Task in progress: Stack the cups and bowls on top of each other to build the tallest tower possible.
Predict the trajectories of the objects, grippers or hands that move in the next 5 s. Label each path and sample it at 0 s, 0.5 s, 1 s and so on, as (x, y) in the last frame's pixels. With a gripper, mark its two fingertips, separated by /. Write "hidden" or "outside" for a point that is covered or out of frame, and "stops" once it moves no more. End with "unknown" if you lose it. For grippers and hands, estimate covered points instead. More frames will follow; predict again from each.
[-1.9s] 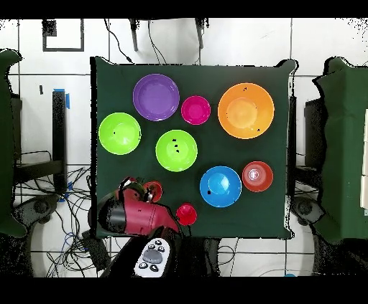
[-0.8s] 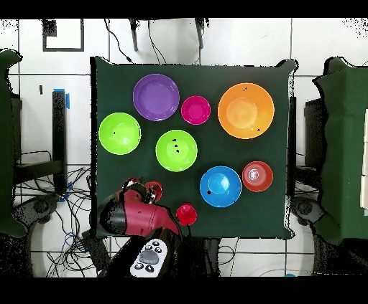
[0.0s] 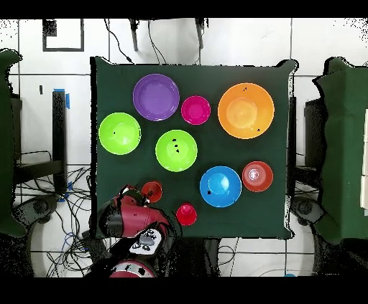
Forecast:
orange plastic cup: (152, 191) (149, 195) (149, 198) (152, 201) (153, 202) (151, 202) (145, 202) (146, 199) (146, 197) (146, 198) (159, 197)
gripper: (140, 186)/(149, 191) (138, 195)/(147, 200) (139, 197)/(148, 202) (143, 201)/(147, 203) (145, 202)/(145, 202) (143, 203)/(143, 203) (135, 202)/(135, 202) (137, 197)/(137, 197) (136, 195)/(136, 195) (135, 196)/(135, 196) (148, 196)/(148, 196)

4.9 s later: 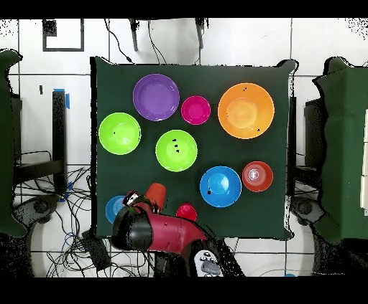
orange plastic cup: (155, 197) (175, 197) (193, 196) (200, 190) (204, 185) (205, 183) (205, 178) (206, 173) (210, 167) (210, 164) (190, 176)
gripper: (144, 196)/(144, 196) (166, 196)/(166, 196) (184, 195)/(184, 195) (192, 189)/(192, 189) (196, 183)/(196, 183) (196, 183)/(196, 183) (195, 179)/(195, 179) (197, 174)/(197, 174) (204, 166)/(204, 166) (204, 164)/(204, 164) (179, 178)/(179, 178)

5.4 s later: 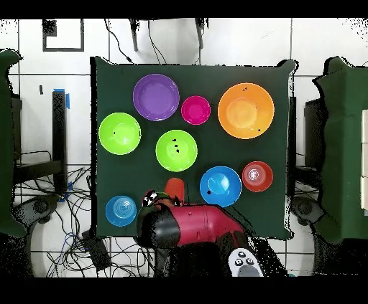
orange plastic cup: (174, 192) (171, 200) (168, 204) (168, 212) (172, 221) (175, 227) (176, 230) (176, 236) (176, 239) (177, 242) (176, 244)
gripper: (166, 193)/(166, 193) (162, 202)/(162, 202) (160, 206)/(160, 206) (160, 214)/(160, 214) (164, 223)/(164, 223) (167, 227)/(167, 227) (167, 230)/(167, 230) (168, 235)/(168, 235) (167, 238)/(167, 238) (168, 242)/(168, 242) (167, 244)/(167, 244)

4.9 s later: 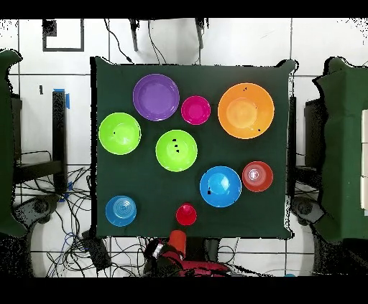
orange plastic cup: (177, 244) (175, 245) (177, 242) (179, 239) (180, 238) (181, 237) (182, 234) (183, 233) (183, 232) stops
gripper: (167, 244)/(167, 244) (166, 246)/(166, 246) (167, 242)/(167, 242) (171, 239)/(171, 239) (171, 239)/(171, 239) (172, 237)/(172, 237) (173, 234)/(173, 234) stops

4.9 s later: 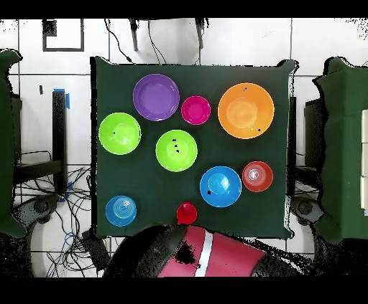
orange plastic cup: (183, 231) (187, 225) (190, 218) (191, 214) (191, 212) (195, 214) (202, 207) (208, 193) (215, 181) (226, 167) (231, 152)
red plastic cup: (187, 212) (189, 200) (189, 188) (192, 188) stops
gripper: (173, 233)/(173, 233) (177, 227)/(177, 227) (181, 218)/(181, 218) (182, 215)/(182, 215) (182, 213)/(182, 213) (185, 215)/(185, 215) (193, 208)/(193, 208) (199, 193)/(199, 193) (203, 183)/(203, 183) (216, 170)/(216, 170) (222, 154)/(222, 154)

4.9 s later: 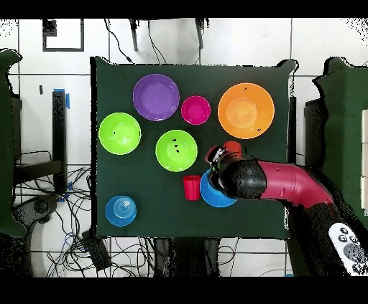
orange plastic cup: (231, 153) (231, 144) (230, 142) (233, 142) (238, 141) (240, 137) (241, 135) (243, 133) (244, 131) (242, 128) (243, 123)
large orange bowl: (246, 111) (246, 111) (246, 111) (246, 111) (247, 110) (248, 104) stops
gripper: (222, 154)/(222, 154) (222, 146)/(222, 146) (220, 144)/(220, 144) (223, 145)/(223, 145) (229, 143)/(229, 143) (230, 139)/(230, 139) (230, 139)/(230, 139) (236, 137)/(236, 137) (236, 134)/(236, 134) (234, 131)/(234, 131) (232, 125)/(232, 125)

